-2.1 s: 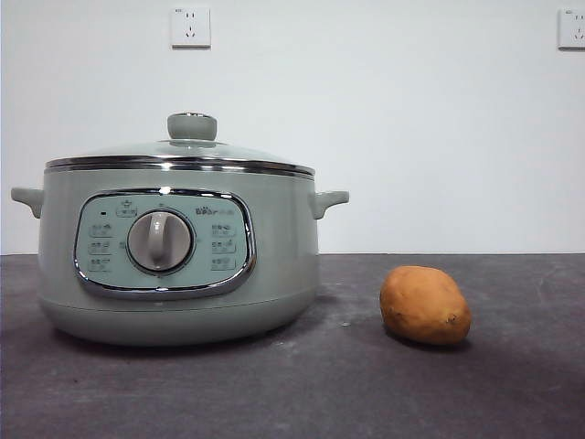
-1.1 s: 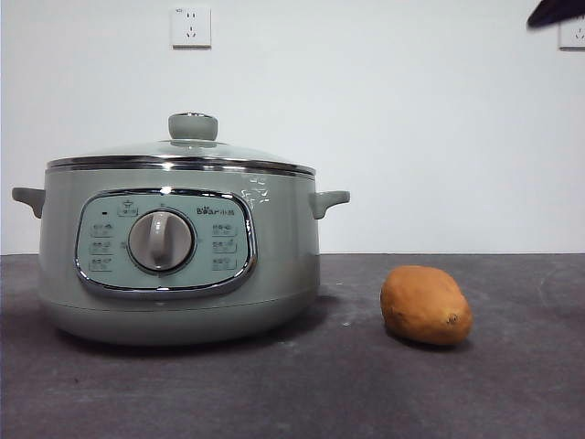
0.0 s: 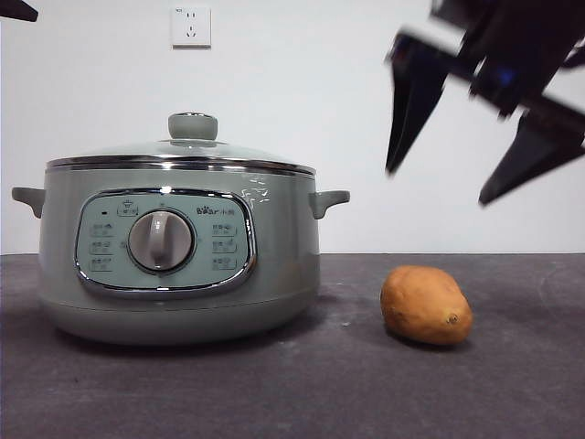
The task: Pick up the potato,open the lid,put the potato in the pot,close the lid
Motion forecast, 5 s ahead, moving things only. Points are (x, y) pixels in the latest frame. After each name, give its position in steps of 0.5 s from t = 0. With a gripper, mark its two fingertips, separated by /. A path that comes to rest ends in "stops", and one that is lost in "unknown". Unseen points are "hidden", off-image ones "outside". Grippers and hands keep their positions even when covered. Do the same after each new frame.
orange-brown potato: (426, 305) (431, 296) (454, 225) (482, 134) (484, 129) (456, 107) (328, 12) (215, 99) hidden hidden hidden
glass pot lid with knob: (181, 152) (181, 152) (181, 152) (181, 152) (181, 152) (173, 127) (133, 0) hidden hidden hidden hidden
left gripper: (36, 20)/(38, 13) (36, 25)/(39, 17) (63, 39)/(83, 19) (134, 88)/(187, 57) (173, 135)/(225, 124) (175, 135)/(218, 134) outside outside outside outside outside
right gripper: (389, 174)/(482, 202) (382, 284)/(475, 294) (406, 232)/(499, 233) (430, 141)/(533, 146) (431, 137)/(536, 141) (405, 111)/(502, 120) (288, 5)/(361, 28) (175, 122)/(246, 138) (164, 215)/(238, 227) (180, 195)/(262, 205) (266, 39)/(346, 63)

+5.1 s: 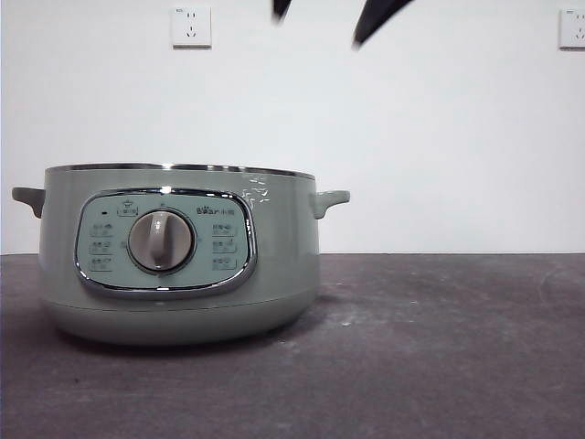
glass pot lid with knob: hidden (142, 70) (164, 128) (175, 144) (180, 148) stops
left gripper: outside (161, 79)/(207, 83) (165, 104)/(211, 109) (171, 125)/(218, 128) (171, 131)/(224, 132) (168, 135)/(229, 135) outside outside (2, 36)/(5, 28) outside outside
right gripper: (277, 20)/(356, 46) outside outside outside outside outside outside outside (504, 38)/(512, 46) (505, 56)/(514, 65) (505, 56)/(514, 65)

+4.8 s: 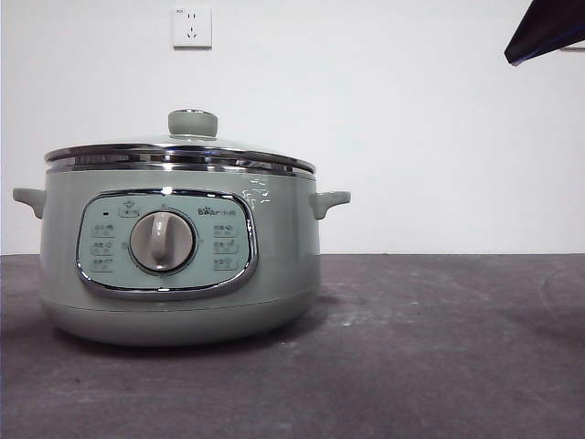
right gripper: (505, 56)/(514, 65) (505, 56)/(514, 65) (505, 56)/(514, 65) (527, 36)/(535, 46) outside outside outside outside outside outside outside

